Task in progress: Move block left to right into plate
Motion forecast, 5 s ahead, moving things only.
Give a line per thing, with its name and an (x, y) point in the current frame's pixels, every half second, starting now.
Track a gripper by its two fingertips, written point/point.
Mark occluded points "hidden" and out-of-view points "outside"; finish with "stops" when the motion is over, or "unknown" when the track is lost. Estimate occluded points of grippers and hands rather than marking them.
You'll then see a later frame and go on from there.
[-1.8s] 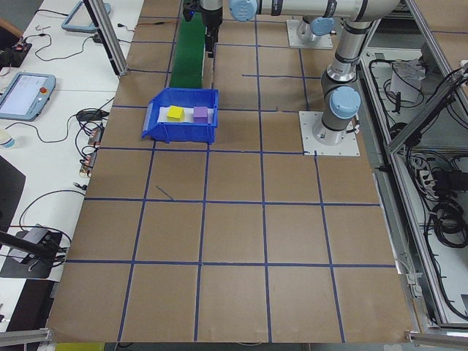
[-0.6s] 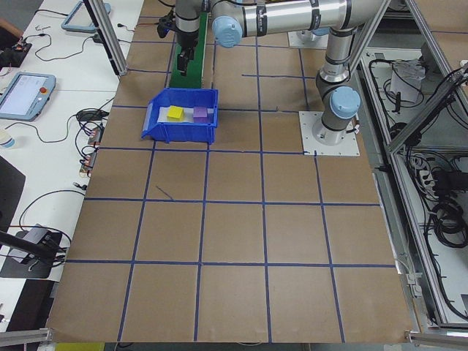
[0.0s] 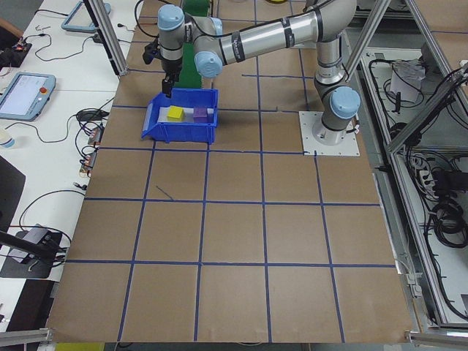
yellow block: (175, 114) (175, 114) (175, 114) (175, 113) (175, 113) (175, 78) (176, 64) (177, 62) (180, 67) (184, 72) hidden
robot's left gripper: (170, 94)/(177, 80) (168, 109)/(174, 94) (171, 118)/(176, 103) (173, 121)/(176, 110) (174, 119)/(176, 112) (172, 88)/(174, 80) (180, 52)/(183, 45) (177, 65)/(179, 58) (182, 77)/(185, 64) (178, 71)/(182, 57) (175, 71)/(178, 56)

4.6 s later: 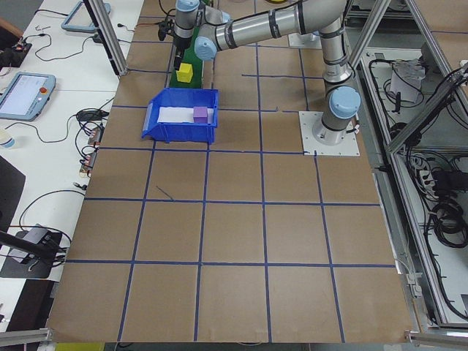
yellow block: (184, 72) hidden hidden hidden (187, 53) (188, 50) (188, 47) (189, 44) (189, 41) (190, 37) (190, 34)
purple block: (200, 116) (200, 116) (200, 116) (200, 116) (200, 116) (199, 115) (193, 101) (181, 71) (179, 66) (179, 68) (180, 71)
robot's left gripper: (177, 67)/(181, 53) (175, 77)/(178, 61) (187, 105)/(190, 89) (193, 115)/(196, 99) (199, 120)/(200, 105) (201, 120)/(202, 112) (187, 107)/(188, 99) (179, 69)/(181, 62) (178, 66)/(180, 59) (180, 71)/(182, 63) (179, 77)/(182, 64)

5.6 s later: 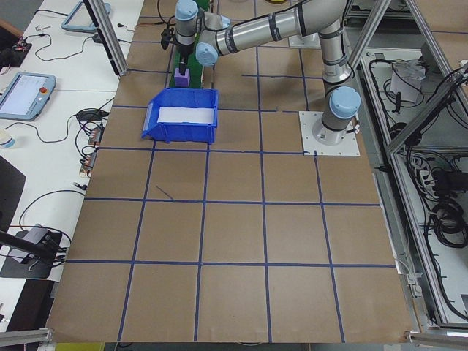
yellow block: hidden (192, 24) (192, 22) (192, 18) (193, 14) (193, 11) (193, 8) (194, 5) hidden hidden hidden
purple block: (182, 77) (183, 73) (183, 68) (184, 63) (185, 59) (186, 55) (186, 51) (186, 47) (187, 42) (188, 38) (188, 34)
robot's left gripper: (183, 76)/(186, 61) (187, 58)/(190, 43) (200, 52)/(203, 38) (213, 50)/(215, 36) (215, 57)/(216, 43) (216, 61)/(217, 47) (217, 64)/(217, 49) stops
robot's right gripper: outside outside outside (194, 3)/(196, 1) (191, 7)/(194, 5) (190, 7)/(193, 5) (190, 9)/(194, 6) (196, 9)/(197, 7) (202, 0)/outside outside outside

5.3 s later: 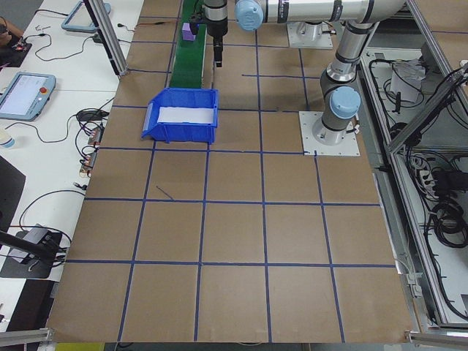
purple block: (189, 31) (189, 28) (190, 25) (190, 22) (191, 18) (191, 14) (191, 11) (192, 8) (192, 5) hidden hidden
robot's right gripper: outside outside outside outside outside outside outside (190, 1)/outside (189, 7)/(192, 6) (194, 6)/(195, 5) outside

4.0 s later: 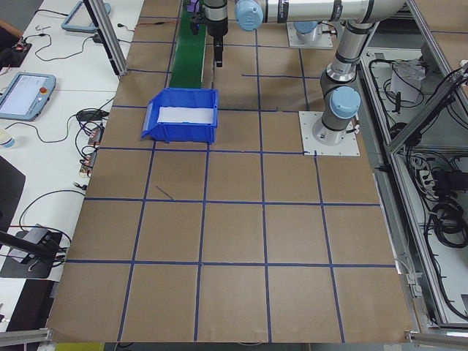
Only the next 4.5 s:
robot's right gripper: (190, 7)/(192, 7) (194, 6)/(195, 4) outside outside outside outside outside outside outside outside

